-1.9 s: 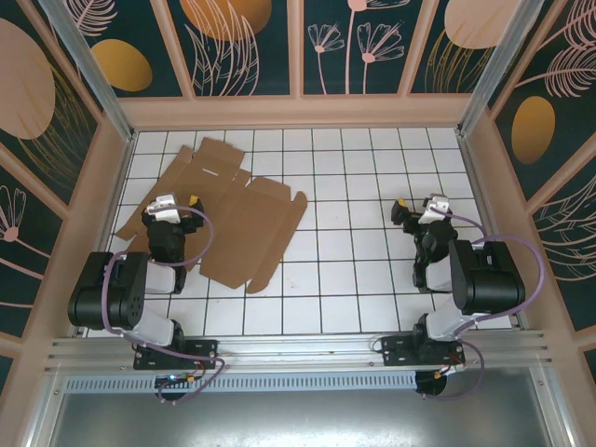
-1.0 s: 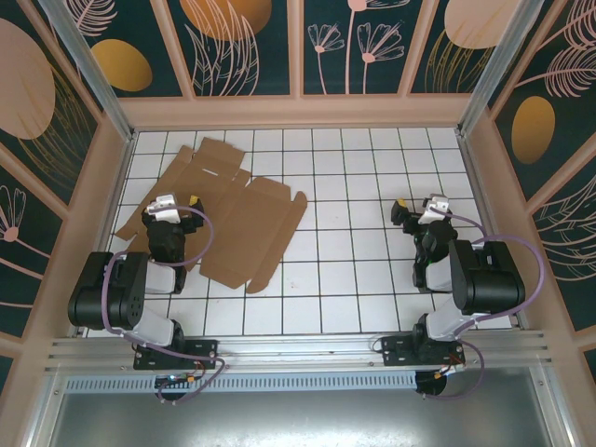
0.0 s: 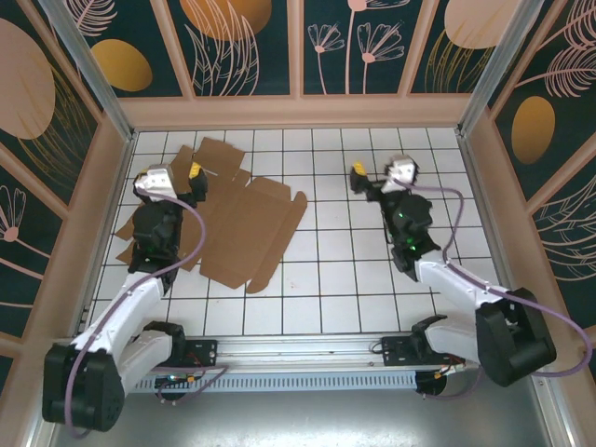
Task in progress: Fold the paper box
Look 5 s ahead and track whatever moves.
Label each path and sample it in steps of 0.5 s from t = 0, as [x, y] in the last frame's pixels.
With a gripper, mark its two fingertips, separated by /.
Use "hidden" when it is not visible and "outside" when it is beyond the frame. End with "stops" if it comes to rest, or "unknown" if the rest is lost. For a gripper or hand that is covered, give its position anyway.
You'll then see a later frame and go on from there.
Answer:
brown cardboard box blank: [212, 217] [212, 217] [212, 217] [222, 217] [247, 215] [275, 220] [275, 222] [278, 215] [279, 215] [280, 218] [280, 221]
robot's left gripper: [154, 168]/[193, 165] [175, 173]/[199, 161] [193, 195]/[194, 195] [197, 198]/[197, 198] [239, 186]/[239, 186] [287, 198]/[287, 198] [268, 215]/[268, 215] [260, 215]/[260, 215] [260, 208]/[261, 208] [269, 201]/[269, 201] [272, 210]/[272, 210]
robot's right gripper: [361, 162]/[397, 157] [344, 138]/[374, 139] [288, 188]/[288, 188] [291, 202]/[291, 202] [307, 256]/[307, 256] [326, 209]/[326, 209] [322, 187]/[322, 187] [321, 200]/[321, 200] [320, 238]/[322, 238] [348, 191]/[368, 197] [343, 204]/[358, 211]

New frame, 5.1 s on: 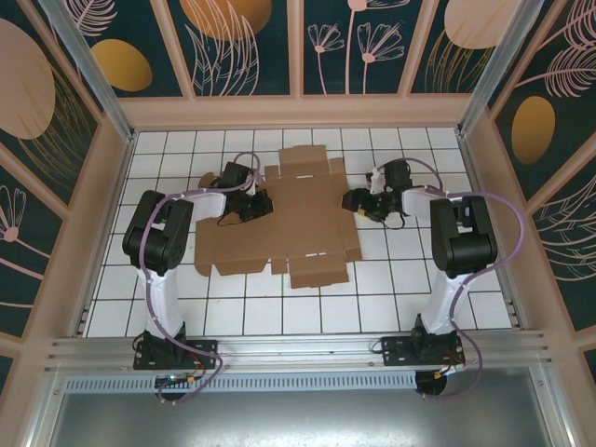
brown cardboard box blank: [280, 221] [283, 221] [285, 222] [285, 224] [286, 226] [288, 226] [289, 225] [290, 224] [290, 224] [295, 222] [296, 223]
robot's left gripper: [272, 210]/[272, 210] [274, 210]/[274, 210] [288, 217]/[288, 217] [291, 218]/[291, 218] [291, 219]/[291, 219] [273, 205]/[274, 205] [271, 219]/[271, 219] [271, 219]/[271, 219] [272, 218]/[272, 218] [287, 224]/[288, 224] [290, 227]/[291, 226]
robot's right gripper: [343, 205]/[357, 211] [345, 210]/[351, 212] [350, 206]/[352, 207] [345, 208]/[347, 208] [344, 208]/[346, 208] [350, 206]/[351, 205] [355, 206]/[365, 205] [344, 209]/[354, 213] [343, 212]/[348, 216] [352, 190]/[355, 191] [315, 191]/[320, 189]

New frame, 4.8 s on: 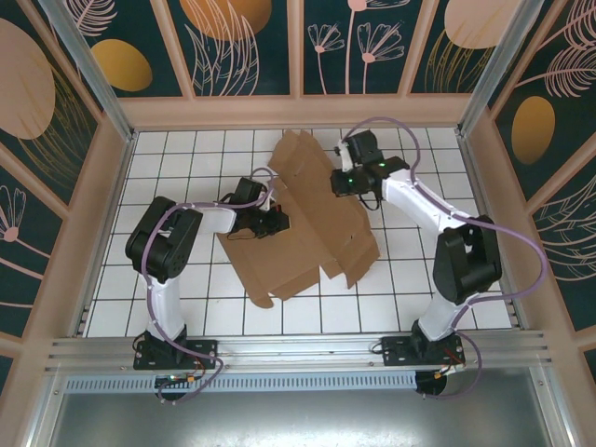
brown cardboard box blank: [297, 221] [294, 225] [291, 229] [287, 233] [290, 234] [300, 234] [300, 234] [293, 235] [277, 238] [268, 239] [270, 234]
robot's left gripper: [290, 227]/[290, 227] [290, 226]/[290, 226] [272, 219]/[273, 219] [266, 226]/[267, 226] [265, 191]/[268, 188] [268, 182]/[271, 178] [262, 219]/[267, 216] [263, 230]/[266, 226] [263, 229]/[266, 226] [262, 231]/[265, 228] [253, 233]/[253, 233]
robot's right gripper: [335, 185]/[339, 185] [301, 201]/[306, 198] [324, 189]/[326, 188] [322, 197]/[323, 193] [314, 189]/[316, 184] [308, 168]/[318, 157] [359, 184]/[380, 182] [362, 208]/[377, 210] [352, 206]/[357, 206] [340, 217]/[353, 214] [337, 213]/[352, 214]

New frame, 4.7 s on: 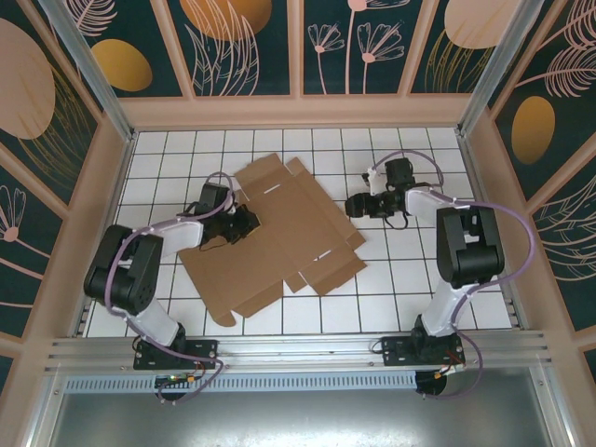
brown cardboard box blank: [268, 239] [271, 230] [274, 220] [276, 216] [278, 210] [277, 210] [277, 211] [277, 211] [278, 219] stops
robot's left gripper: [258, 225]/[259, 224] [251, 243]/[251, 243] [252, 236]/[253, 235] [279, 167]/[289, 158] [290, 176]/[298, 165] [288, 172]/[295, 162] [292, 161]/[298, 151] [295, 156]/[295, 156] [290, 165]/[290, 164] [275, 169]/[275, 168] [258, 173]/[258, 172]
robot's right gripper: [346, 210]/[362, 210] [335, 215]/[345, 216] [341, 208]/[341, 207] [333, 186]/[333, 185] [329, 175]/[329, 175] [330, 178]/[330, 178] [329, 179]/[329, 179] [327, 181]/[330, 177] [300, 181]/[311, 167] [294, 262]/[294, 262] [305, 261]/[305, 261]

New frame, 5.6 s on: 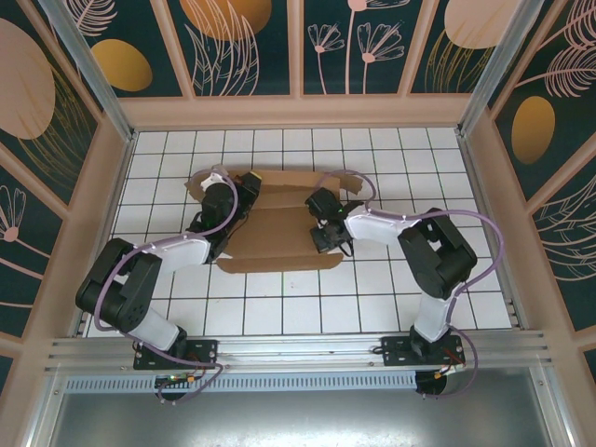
robot's right gripper: [327, 240]/[327, 240] [324, 214]/[338, 211] [323, 168]/[339, 174] [314, 171]/[328, 180] [311, 174]/[322, 183] [313, 173]/[322, 183] [334, 196]/[345, 201] [329, 201]/[341, 203] [321, 195]/[333, 199] [312, 191]/[321, 196] [298, 197]/[305, 202]

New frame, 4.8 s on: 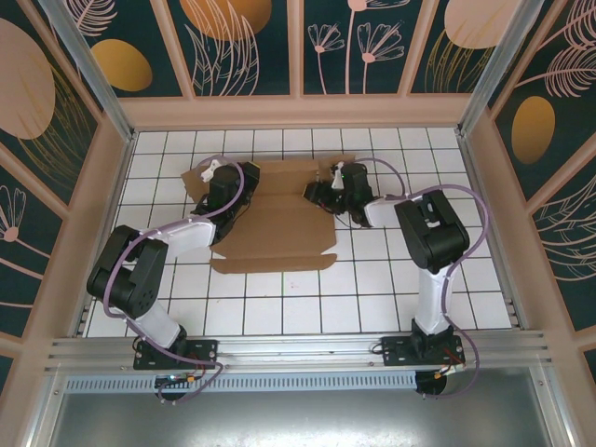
robot's left gripper: [254, 167]/[255, 167] [252, 167]/[252, 166] [253, 168]/[253, 167] [253, 168]/[253, 168] [256, 163]/[256, 163] [259, 157]/[259, 156] stops
robot's right gripper: [304, 193]/[312, 198] [295, 193]/[303, 199] [321, 184]/[332, 189] [369, 163]/[379, 166] [339, 185]/[348, 184] [333, 187]/[342, 184] [370, 158]/[377, 157] [340, 182]/[348, 181] [325, 188]/[333, 185] [319, 189]/[329, 184] [318, 179]/[331, 174]

